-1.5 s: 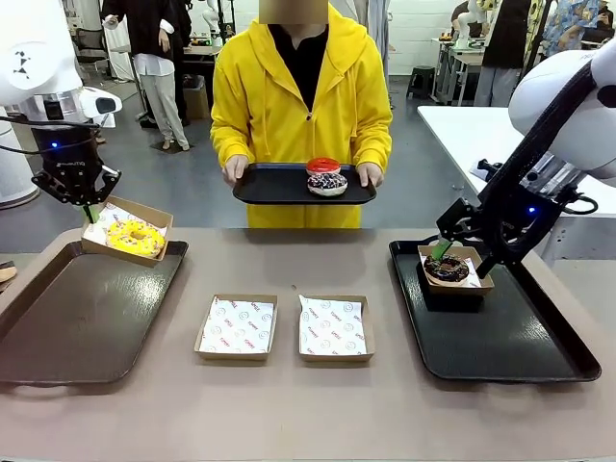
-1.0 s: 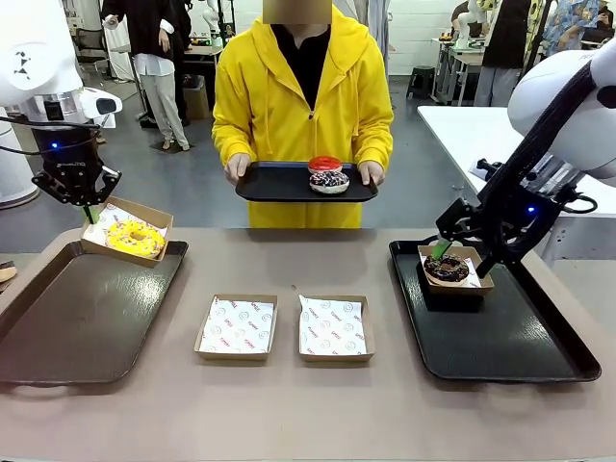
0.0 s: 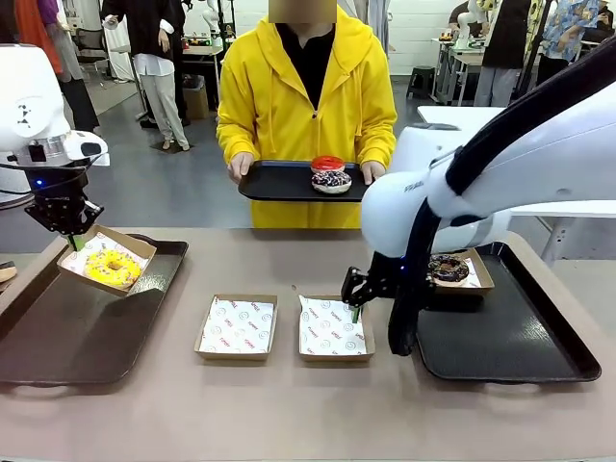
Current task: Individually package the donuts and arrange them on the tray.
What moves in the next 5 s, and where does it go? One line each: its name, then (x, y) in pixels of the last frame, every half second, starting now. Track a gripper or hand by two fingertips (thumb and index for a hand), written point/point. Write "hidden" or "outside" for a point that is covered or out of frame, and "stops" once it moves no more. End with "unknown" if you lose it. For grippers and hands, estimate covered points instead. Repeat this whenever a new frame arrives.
yellow sprinkled donut: (113, 269) (119, 269) (125, 269) (131, 269) (138, 262) (144, 264) (147, 265) (146, 267) stops
paper-lined cardboard box: (107, 261) (113, 261) (119, 262) (125, 263) (132, 256) (139, 258) (141, 259) (141, 260) stops
robot's left gripper: (80, 249)/(79, 249) (86, 253)/(86, 253) (87, 254)/(87, 254) (97, 253)/(97, 253) (104, 246)/(103, 246) (114, 249)/(114, 249) (116, 250)/(115, 250) (116, 251)/(115, 251) (131, 249)/(97, 249) stops
robot's right gripper: (403, 326)/(355, 321) (392, 327)/(345, 324) (392, 326)/(345, 322) (392, 326)/(345, 322) (393, 326)/(346, 323) (393, 328)/(346, 324) (393, 331)/(346, 327) (392, 332)/(345, 329) (384, 337)/(350, 335) (373, 338)/(363, 337) (368, 337)/(368, 337)

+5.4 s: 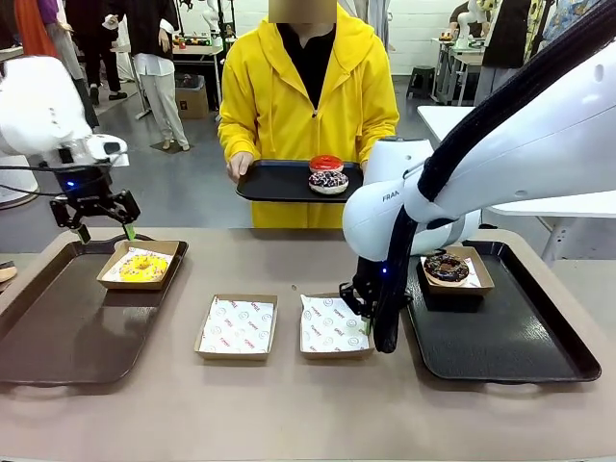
red glazed donut: (326, 165) (323, 161) (321, 160) (318, 159) (316, 159) (315, 189) (315, 213) (314, 215) (314, 215) (334, 223) (407, 254)
chocolate donut with colourful sprinkles: (328, 182) (324, 177) (322, 178) (320, 179) (318, 180) (320, 182) (322, 183) (318, 183) (311, 186) (304, 191) (302, 189)
paper-lined cardboard box: (336, 325) (334, 261) (327, 245) (321, 229) (314, 214) (314, 215) (314, 216) (314, 216) (314, 216) (338, 223) (415, 250)
small black serving tray: (306, 181) (303, 177) (301, 178) (299, 179) (296, 180) (299, 182) (300, 183) (297, 184) (288, 187) (281, 192) (279, 189)
hand on the left: (243, 173)/(241, 184) (239, 169)/(237, 179) (265, 166)/(269, 173) (291, 162)/(300, 167) (318, 159)/(332, 162) (328, 187)/(333, 193) (321, 199)/(318, 209) (257, 158)/(252, 174) (229, 178)/(226, 188) (219, 186)/(217, 194) (217, 184)/(214, 193)
hand on the right: (368, 182)/(375, 186) (365, 177)/(372, 182) (362, 178)/(370, 183) (360, 179)/(367, 184) (357, 180)/(365, 185) (359, 181)/(366, 185) (360, 181)/(367, 186) (356, 182)/(364, 187) (348, 185)/(356, 190) (343, 190)/(351, 194) (340, 188)/(349, 192)
robot's left gripper: (131, 240)/(91, 243) (61, 220)/(25, 244) (3, 213)/outside (5, 223)/outside (5, 223)/outside (5, 223)/outside (5, 223)/outside (5, 223)/outside (5, 223)/outside (14, 217)/(5, 258) (65, 210)/(39, 243)
robot's right gripper: (368, 333)/(368, 333) (370, 271)/(370, 270) (356, 226)/(355, 226) (350, 220)/(350, 220) (349, 220)/(349, 220) (350, 220)/(349, 220) (350, 220)/(349, 220) (350, 220)/(349, 220) (350, 220)/(349, 220) (367, 221)/(366, 221) (456, 249)/(455, 249)

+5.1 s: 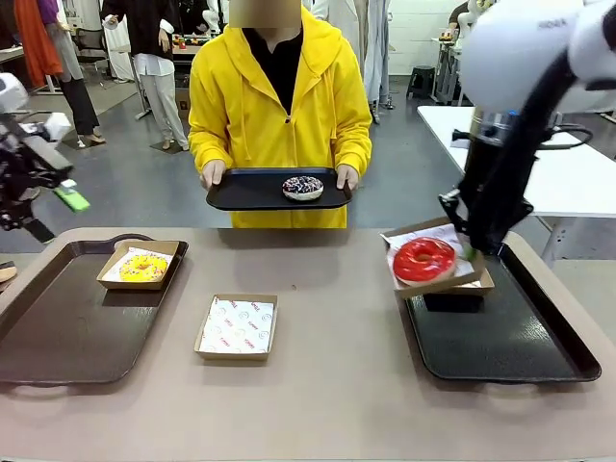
red glazed donut: (424, 262) (457, 284) (461, 290) (461, 290) (461, 290) (461, 290) (460, 294) (463, 323) stops
chocolate donut with colourful sprinkles: (302, 188) (315, 185) (324, 184) stops
paper-lined cardboard box: (432, 257) (466, 277) (470, 283) (470, 283) (470, 283) (470, 283) (469, 286) (470, 317) (475, 322) stops
small black serving tray: (279, 189) (292, 185) (302, 184) stops
hand on the left: (217, 183)/(214, 193) (228, 179)/(225, 188) (238, 177)/(235, 186) stops
hand on the right: (340, 188)/(348, 192) (352, 185)/(361, 190) (361, 184)/(370, 188) stops
robot's left gripper: (82, 212)/(53, 242) (156, 249)/(115, 262) (197, 276)/(152, 282) (219, 303)/(175, 300) (224, 317)/(181, 313) (223, 317)/(180, 312) (224, 317)/(180, 313) (234, 316)/(189, 313) (232, 319)/(186, 314) (232, 322)/(186, 317) (233, 324)/(187, 320)
robot's right gripper: (472, 257)/(471, 257) (504, 281)/(503, 281) (507, 285)/(507, 285) (507, 285)/(506, 285) (507, 285)/(506, 285) (507, 285)/(506, 285) (506, 287)/(506, 287) (509, 318)/(508, 318) (513, 327)/(512, 327) stops

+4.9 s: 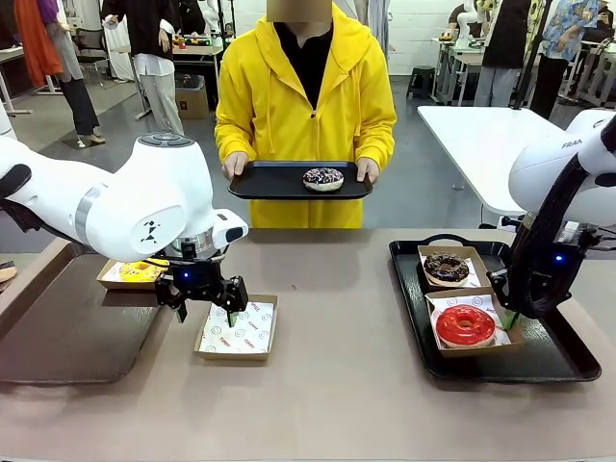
paper-lined cardboard box: (238, 327) (238, 327) (238, 327) (239, 327) (240, 327) (241, 328) (243, 328) (250, 298) (257, 268) (263, 240) (264, 223)
hand on the left: (238, 174)/(235, 183) (238, 175)/(235, 184) (239, 176)/(235, 185) (239, 176)/(235, 185) (239, 176)/(236, 185) (240, 176)/(236, 184) (240, 174)/(236, 183) (239, 173)/(235, 181) (238, 171)/(234, 180) (247, 169)/(249, 174) (290, 167)/(313, 159)
robot's left gripper: (233, 324)/(187, 319) (233, 326)/(187, 321) (235, 328)/(189, 324) (223, 331)/(203, 329) (217, 331)/(208, 330) (217, 331)/(212, 330) (215, 330)/(214, 330) (217, 323)/(216, 323) (224, 278)/(224, 278) (232, 237)/(231, 237) (232, 220)/(232, 220)
robot's right gripper: (509, 329)/(508, 329) (506, 331)/(505, 331) (505, 327)/(505, 326) (520, 327)/(488, 322) (526, 325)/(482, 319) (528, 324)/(480, 317) (530, 323)/(480, 316) (531, 313)/(482, 303) (570, 275)/(552, 244) outside outside

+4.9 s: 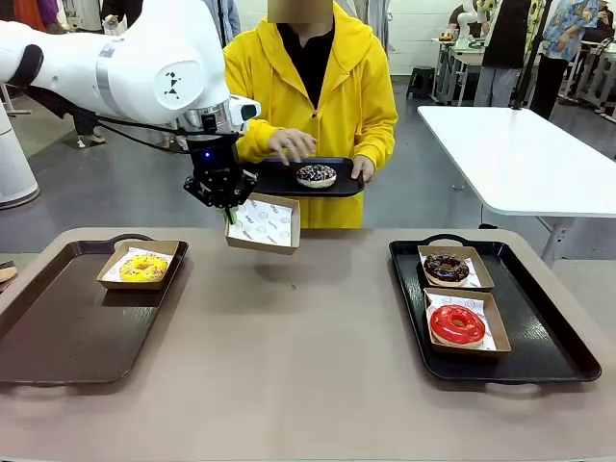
chocolate donut with colourful sprinkles: (316, 176) (315, 177) (304, 162) (276, 202) (265, 221) (247, 226) (226, 229) (184, 234) (101, 264) (87, 274) (87, 275)
paper-lined cardboard box: (264, 223) (263, 223) (263, 222) (263, 222) (263, 225) (244, 228) (219, 230) (174, 233) (89, 260) (75, 270) (74, 271)
small black serving tray: (294, 177) (292, 178) (293, 177) (295, 178) (293, 179) (289, 182) (285, 186) (282, 189) (304, 184) (355, 169) (398, 153)
hand on the left: (287, 164)/(310, 155) (301, 179)/(327, 175) (293, 164)/(319, 161) (257, 206)/(277, 211) (249, 206)/(264, 215) (238, 198)/(247, 207) (225, 191)/(228, 200) (215, 186)/(213, 194) (236, 183)/(237, 194) (305, 174)/(306, 184) (376, 165)/(374, 172)
hand on the right: (354, 177)/(363, 183) (352, 178)/(361, 183) (353, 178)/(362, 183) (355, 178)/(364, 183) (352, 179)/(362, 184) (349, 182)/(358, 187) (345, 185)/(354, 190) (343, 187)/(352, 192) (359, 178)/(368, 182) (397, 157)/(405, 157) (417, 139)/(415, 141)
robot's left gripper: (233, 221)/(232, 221) (231, 220)/(230, 220) (232, 220)/(232, 220) (232, 220)/(232, 220) (232, 220)/(232, 220) (232, 220)/(232, 220) (231, 222)/(230, 222) (139, 223)/(138, 223) (44, 257)/(43, 257) (39, 270)/(38, 270) (38, 267)/(37, 267)

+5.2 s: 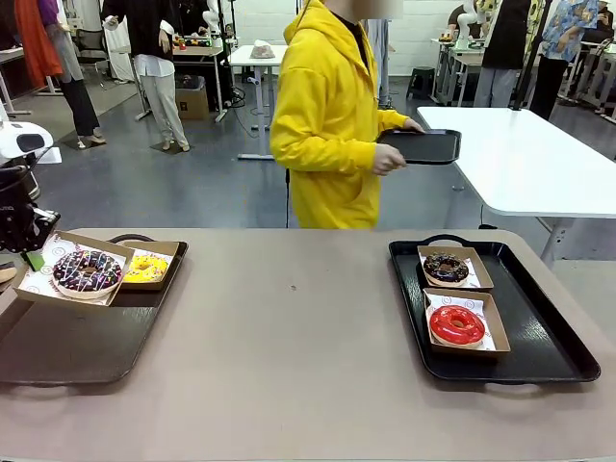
chocolate donut with colourful sprinkles: (87, 274) (86, 294) (86, 311) (93, 322) (102, 320) stops
paper-lined cardboard box: (74, 270) (74, 289) (75, 307) (82, 319) (92, 318) (92, 320) (92, 323) stops
small black serving tray: (414, 146) (454, 145) (490, 146) (512, 155) (522, 172) (522, 174) stops
hand on the left: (403, 162)/(400, 167) (462, 163)/(457, 169) (513, 166)/(506, 172) (531, 174)/(526, 181) (543, 191)/(550, 200) stops
hand on the right: (423, 132)/(417, 135) (443, 130)/(437, 134) (463, 130)/(458, 133) (482, 140)/(488, 131) (492, 154)/(502, 145) (493, 156)/(502, 148) stops
robot's left gripper: (38, 267)/(37, 267) (36, 283)/(35, 283) (38, 301)/(37, 301) (48, 315)/(47, 315) (59, 315)/(58, 315) (70, 315)/(53, 315) (79, 311)/(43, 311) (84, 296)/(41, 297) (48, 226)/(25, 251) outside outside

